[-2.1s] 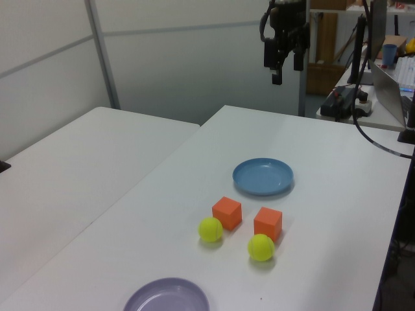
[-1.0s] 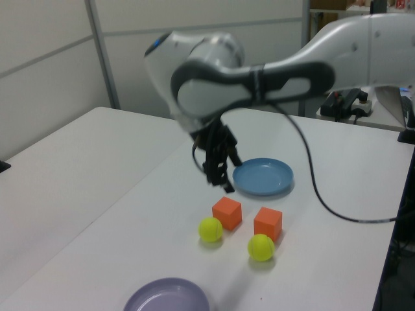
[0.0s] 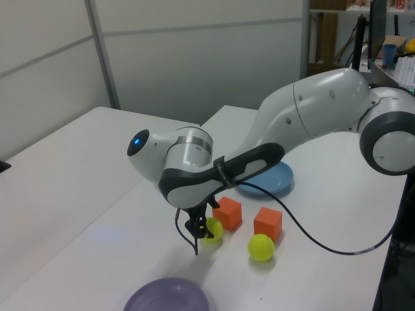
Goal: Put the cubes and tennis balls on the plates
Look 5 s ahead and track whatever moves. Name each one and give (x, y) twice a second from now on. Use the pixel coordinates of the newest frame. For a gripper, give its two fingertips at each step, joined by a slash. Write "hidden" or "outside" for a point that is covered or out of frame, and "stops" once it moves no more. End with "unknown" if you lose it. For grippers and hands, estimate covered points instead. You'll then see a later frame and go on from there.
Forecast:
yellow tennis ball: (211, 229) (211, 229) (209, 231) (215, 194) (245, 167) (265, 175) (269, 183) stops
gripper: (217, 208)/(211, 236) (217, 215)/(213, 243) (213, 224)/(210, 244) (204, 192)/(198, 211) (259, 151)/(250, 169) (274, 174)/(267, 191) (272, 169)/(264, 193) (261, 150)/(251, 172) (255, 169)/(250, 194) (263, 198)/(265, 227) (270, 226)/(274, 256)

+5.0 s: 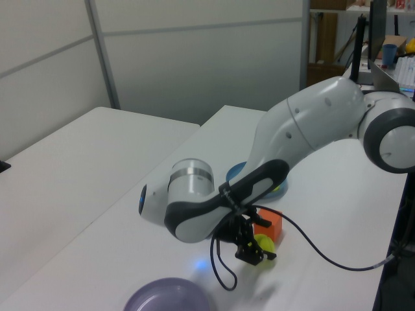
yellow tennis ball: (261, 247) (261, 247) (259, 242) (254, 241) (238, 221) (232, 185) (239, 165) (240, 171) stops
gripper: (270, 226)/(274, 256) (267, 231)/(273, 262) (266, 225)/(271, 255) (266, 232)/(270, 253) (253, 226)/(254, 245) (241, 174)/(236, 190) (251, 166)/(245, 180) (254, 170)/(249, 185) (250, 161)/(240, 183) (237, 154)/(225, 176) (237, 169)/(227, 193)

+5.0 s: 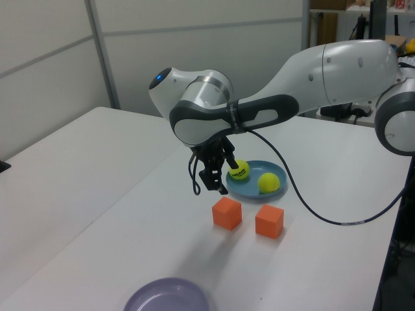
orange cube: (227, 213) (227, 213) (227, 213) (227, 213) (227, 213) (223, 210) (196, 216) (168, 229) hidden (156, 301) (156, 301)
gripper: (236, 169)/(226, 193) (230, 168)/(220, 193) (228, 164)/(218, 189) (224, 177)/(214, 201) (232, 197)/(225, 223) (236, 200)/(230, 224) (206, 199)/(200, 219) (167, 247)/(162, 272) (172, 297)/outside (157, 269)/(149, 308) (213, 208)/(209, 241)

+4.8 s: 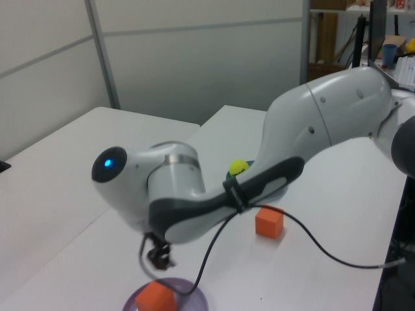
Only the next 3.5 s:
orange cube: (270, 222) (270, 222) (270, 222) (270, 222) (262, 216) (227, 211) (183, 243) (170, 283)
gripper: (175, 233)/(166, 268) (238, 192)/(235, 223) (263, 196)/(262, 225) (274, 202)/(274, 230) (276, 208)/(276, 231) (248, 196)/(245, 215) (190, 231)/(186, 254) (177, 271)/(175, 299)

